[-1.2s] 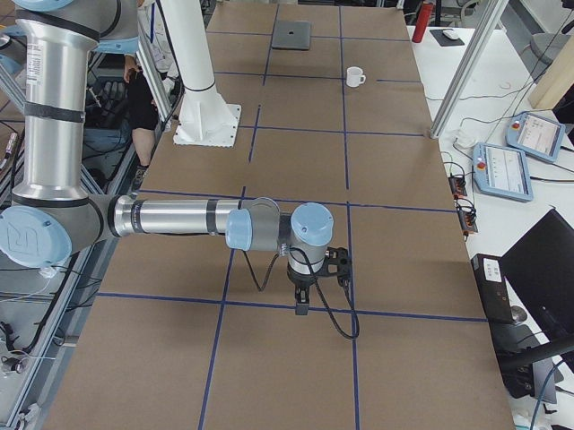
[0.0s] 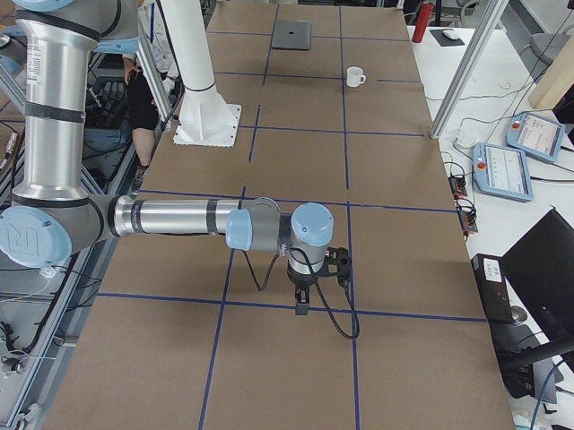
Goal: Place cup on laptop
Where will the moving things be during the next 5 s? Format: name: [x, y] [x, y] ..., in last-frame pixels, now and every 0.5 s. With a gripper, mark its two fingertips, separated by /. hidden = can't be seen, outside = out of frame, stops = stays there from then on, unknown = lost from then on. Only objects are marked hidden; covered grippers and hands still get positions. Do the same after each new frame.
white mug: [355, 77] [355, 77] [355, 77] [355, 77] [355, 77] [353, 78] [355, 70] [358, 57] [342, 42] [315, 25] [304, 22]
robot's left gripper: outside/[321, 0] [349, 11]/[341, 17] [363, 40]/[356, 47] [369, 62]/[365, 71] [363, 76]/[360, 85] [361, 81]/[358, 87] [360, 83]/[360, 85] [368, 67]/[368, 68] [357, 41]/[357, 42] [323, 28]/[323, 30] [302, 27]/[301, 29]

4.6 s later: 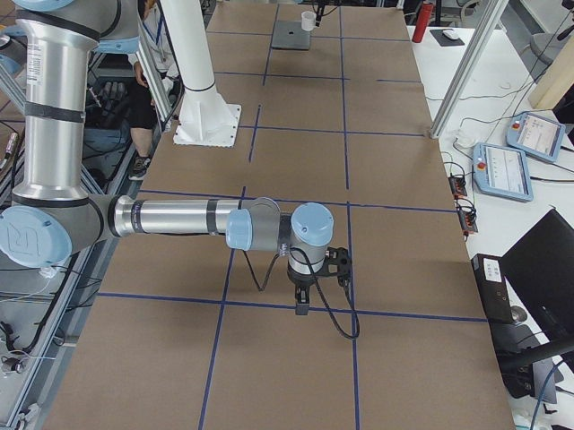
white mug: [309, 21] [303, 23] [297, 25] [291, 27] stops
robot's left gripper: [316, 27]/[316, 28] [300, 28]/[300, 29] [299, 31]/[299, 32] [300, 30]/[299, 33] [302, 24]/[300, 30] [308, 1]/[305, 8] outside stops

